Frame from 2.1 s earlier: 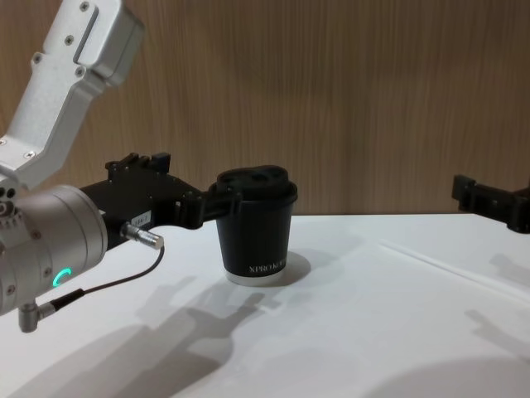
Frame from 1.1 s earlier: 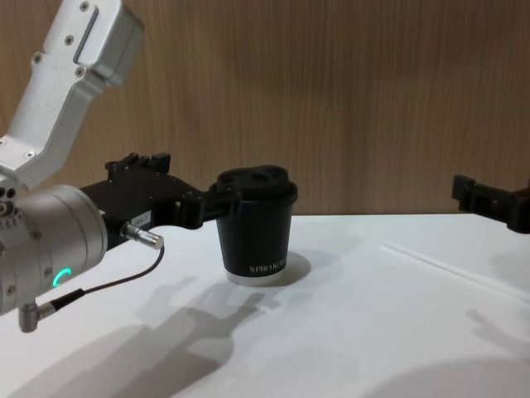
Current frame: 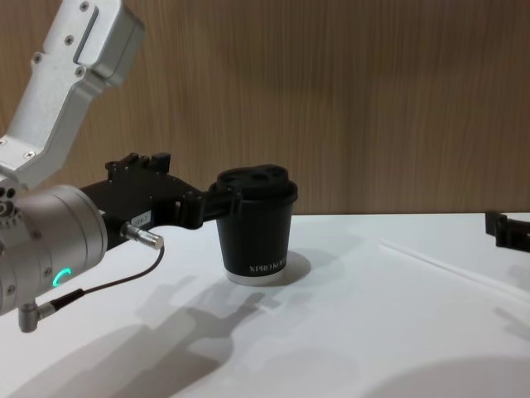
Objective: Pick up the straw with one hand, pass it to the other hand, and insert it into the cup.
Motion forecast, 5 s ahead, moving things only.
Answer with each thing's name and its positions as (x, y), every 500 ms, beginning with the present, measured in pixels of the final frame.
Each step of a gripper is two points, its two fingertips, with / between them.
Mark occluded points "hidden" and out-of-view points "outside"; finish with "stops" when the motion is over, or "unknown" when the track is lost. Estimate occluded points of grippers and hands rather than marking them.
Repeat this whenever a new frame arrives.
white straw: (456, 269) (456, 269) (456, 269) (456, 269) (456, 269) (456, 269) (456, 269) (456, 269) (459, 255) (461, 240) (462, 177)
right gripper: (491, 223)/(528, 220) (488, 248)/(528, 245) (500, 253)/(528, 248) (502, 263)/(528, 257) (498, 277)/(528, 270) (494, 290)/(528, 283) (497, 294)/(528, 286) (507, 297)/(528, 287) (514, 284)/(528, 277) (522, 271)/(528, 268) (526, 213)/(528, 210)

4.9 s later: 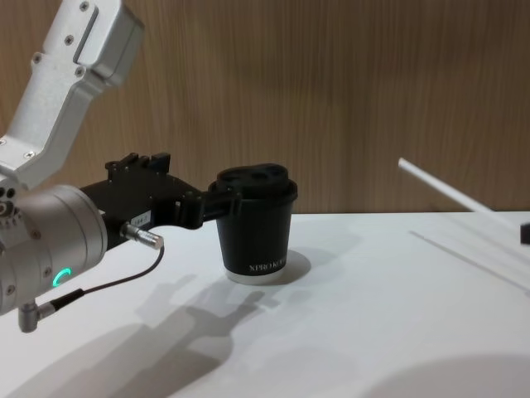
white straw: (463, 201) (459, 83) (507, 12) (510, 7) (501, 6) (477, 12) (467, 15) (468, 14) (469, 13) (465, 17) (463, 19)
left gripper: (235, 199)/(163, 162) (236, 192)/(164, 157) (248, 141)/(172, 118) (257, 96)/(186, 86) (271, 41)/(201, 42) (282, 0)/(211, 5) outside outside outside outside outside
right gripper: (526, 234)/(528, 231) (524, 128)/(528, 125) (507, 7)/(518, 4) outside outside (472, 0)/(483, 0) (460, 0)/(471, 0) (460, 0)/(471, 0) (460, 0)/(471, 0) (452, 0)/(462, 0) (445, 0)/(455, 0)

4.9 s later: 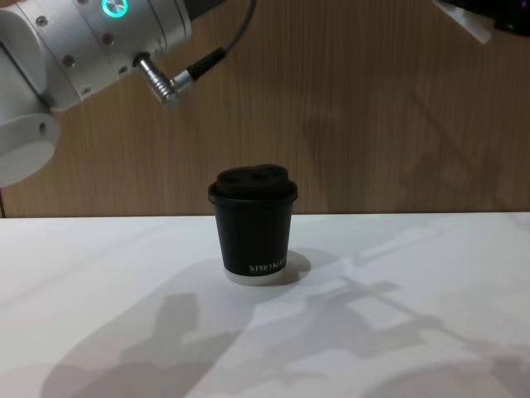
white straw: (464, 18) (461, 22) (460, 22) (439, 28) (396, 39) (325, 56) (274, 63) (245, 68) (229, 70) (218, 74) (219, 82)
left gripper: outside outside outside outside outside outside outside (243, 0)/(233, 0) (231, 0)/(221, 1) (223, 6)/(213, 6) (224, 17)/(215, 17)
right gripper: (446, 0)/(457, 0) (437, 0)/(448, 0) (436, 0)/(448, 0) (421, 0)/(478, 0) (412, 0)/(495, 0) stops

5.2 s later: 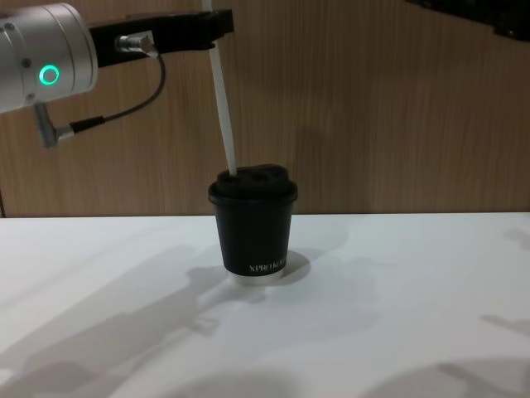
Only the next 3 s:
white straw: (219, 85) (221, 95) (225, 114) (227, 143) (226, 164) stops
left gripper: (225, 22)/(216, 22) (229, 35)/(219, 35) (234, 56)/(224, 56) (248, 72)/(209, 72) (253, 86)/(193, 86) (249, 108)/(185, 109) (245, 123)/(181, 125)
right gripper: (412, 0)/(495, 0) (412, 0)/(495, 0) (412, 0)/(495, 0) (412, 0)/(495, 0) (406, 0)/(485, 0) (387, 24)/(455, 24) (371, 59)/(433, 61)

